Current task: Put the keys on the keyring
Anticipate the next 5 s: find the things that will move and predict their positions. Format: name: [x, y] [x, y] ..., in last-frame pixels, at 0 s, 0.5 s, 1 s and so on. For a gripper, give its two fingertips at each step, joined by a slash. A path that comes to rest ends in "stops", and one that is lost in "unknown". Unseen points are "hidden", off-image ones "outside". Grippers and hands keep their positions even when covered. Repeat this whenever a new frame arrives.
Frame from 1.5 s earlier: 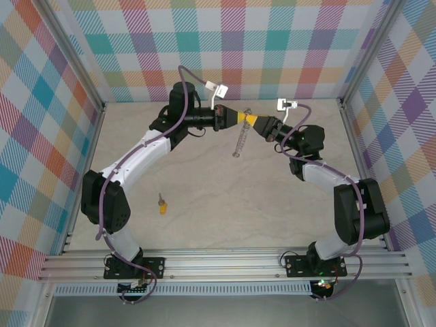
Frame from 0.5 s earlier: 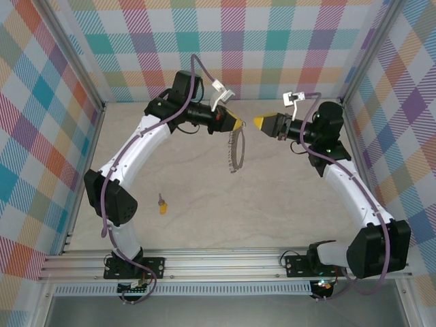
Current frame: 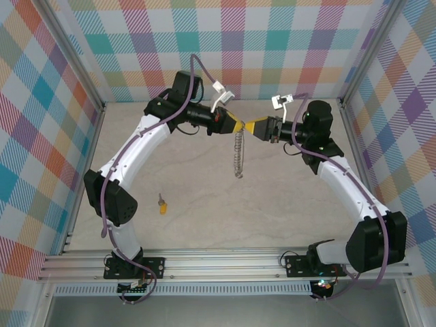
large metal keyring holder: [239, 150] [240, 148] [241, 146] [239, 148] [245, 136] [247, 131] stops
robot's left gripper: [242, 127]/[242, 127] [242, 127]/[242, 127] [243, 126]/[243, 126] [234, 112]/[239, 115] [236, 107]/[239, 108] [244, 104]/[246, 106] [243, 103]/[245, 105] [247, 106]/[249, 108] stops
robot's right gripper: [246, 126]/[248, 124] [245, 127]/[246, 126] [244, 126]/[244, 126] [245, 125]/[245, 125] [251, 112]/[251, 112] [253, 105]/[253, 105] stops

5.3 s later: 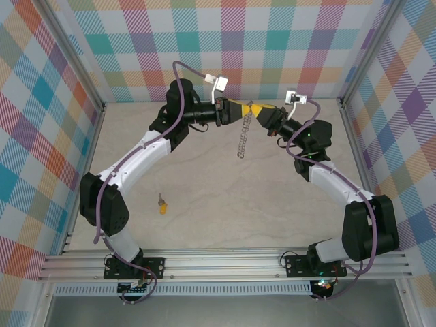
large metal keyring holder: [245, 130] [247, 130] [250, 131] [251, 139] [248, 148] [249, 150] [248, 147] [251, 137] [249, 135] [246, 136] [245, 139]
robot's left gripper: [247, 108]/[249, 109] [249, 109]/[250, 109] [250, 110]/[250, 110] [248, 123]/[248, 123] [247, 130]/[247, 130] [248, 129]/[248, 129] [234, 112]/[237, 115] [239, 107]/[241, 108] [247, 109]/[248, 110] [250, 110]/[251, 111] [250, 112]/[251, 112]
robot's right gripper: [253, 106]/[253, 106] [253, 106]/[253, 106] [264, 108]/[267, 107] [262, 117]/[265, 115] [251, 127]/[252, 126] [250, 128]/[250, 128] [254, 126]/[254, 126] [257, 112]/[257, 112] [253, 112]/[253, 112] stops

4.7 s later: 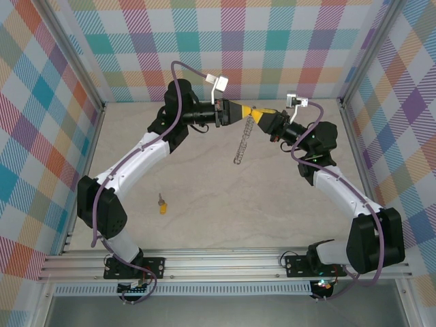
large metal keyring holder: [245, 136] [245, 141] [245, 146] [245, 151] [243, 152] [244, 150] [231, 133] [214, 112] [198, 100] [188, 95] [182, 92]
robot's left gripper: [250, 110]/[251, 111] [250, 113]/[251, 114] [248, 117]/[248, 117] [244, 128]/[244, 128] [243, 131]/[244, 131] [244, 131]/[244, 131] [234, 119]/[234, 119] [203, 89]/[203, 89] [186, 78]/[186, 78] [177, 74]/[177, 74] [171, 67]/[171, 67]
robot's right gripper: [253, 112]/[253, 112] [253, 111]/[253, 111] [265, 111]/[268, 109] [262, 121]/[263, 118] [251, 129]/[252, 126] [248, 129]/[249, 127] [252, 145]/[255, 142] [208, 191]/[214, 188] [177, 198]/[183, 193] [165, 205]/[171, 199] [161, 210]/[166, 203]

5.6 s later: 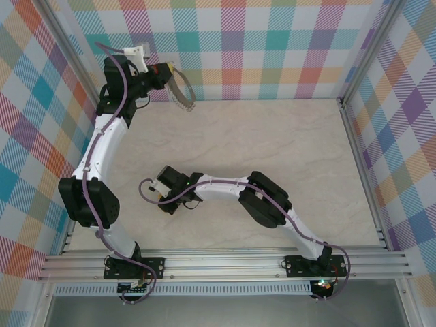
large metal keyring holder: [180, 88] [182, 87] [184, 92] [179, 90] [174, 84] [174, 82] [167, 79] [167, 80] [177, 87] [195, 98] [212, 109]
key with yellow tag: [162, 202] [168, 200] [168, 200] [168, 200] [168, 200] hidden hidden hidden hidden hidden [248, 144]
robot's left gripper: [170, 66]/[170, 66] [171, 67]/[171, 67] [174, 71]/[174, 71] [171, 71]/[171, 71] [163, 61]/[163, 61] [159, 60]/[159, 60] [153, 57]/[153, 57] [151, 57]/[151, 57] [152, 57]/[152, 57] [157, 58]/[157, 58] [196, 76]/[196, 76]
robot's right gripper: [162, 206]/[163, 205] [174, 207]/[174, 207] [192, 204]/[195, 201] [165, 196]/[171, 193] [168, 201]/[176, 199] [163, 203]/[172, 201] [163, 202]/[170, 201] [165, 203]/[169, 202] [167, 203]/[167, 203] [197, 181]/[198, 180] [236, 145]/[236, 145]

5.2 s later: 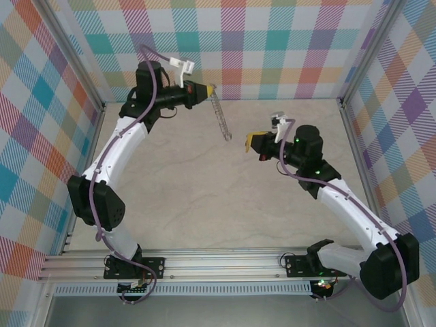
large metal keyring holder: [219, 113] [232, 136] [244, 149] [249, 152] [248, 151] [244, 155] [244, 155] [246, 151] [247, 152] [249, 148] [247, 142]
key with yellow tag: [248, 144] [255, 143] [255, 142] [253, 140] [252, 140] [252, 140] [252, 140] [251, 139] [252, 138] [251, 136] [252, 129]
robot's left gripper: [212, 89]/[212, 89] [232, 118]/[232, 118] [243, 130]/[243, 130] [245, 134]/[245, 134] [247, 133]/[247, 133] [247, 134]/[247, 134] [248, 135]/[248, 135] [247, 134]/[247, 134] [248, 134]/[248, 134] [248, 127]/[248, 127] [248, 119]/[248, 119]
robot's right gripper: [248, 136]/[248, 136] [256, 135]/[256, 135] [255, 131]/[255, 131] [254, 131]/[254, 131] [253, 131]/[253, 131] [253, 130]/[253, 130] [252, 129]/[252, 129] [255, 128]/[255, 128] [255, 132]/[255, 132] [255, 129]/[255, 129] [254, 125]/[254, 124]

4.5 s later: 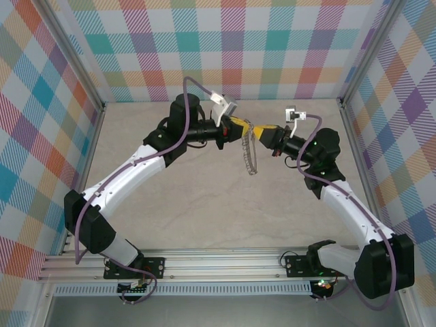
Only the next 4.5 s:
large metal keyring holder: [249, 148] [247, 142] [249, 131] [253, 140] [253, 146] [251, 145] [254, 146] stops
key with yellow tag: [251, 136] [252, 129] [250, 125] [258, 132] [258, 131] [254, 136] stops
robot's left gripper: [248, 127]/[248, 127] [248, 119]/[248, 119] [248, 115]/[248, 115] [252, 122]/[252, 123] [253, 123]/[253, 123] [253, 122]/[253, 122] [254, 122]/[254, 122] [254, 124]/[254, 124] stops
robot's right gripper: [255, 129]/[255, 129] [254, 125]/[254, 124] [267, 128]/[270, 126] [263, 119]/[265, 118] [257, 121]/[258, 121] [253, 135]/[254, 135] [264, 137]/[265, 136] [261, 121]/[264, 120] [259, 121]/[260, 120] [259, 123]/[260, 121]

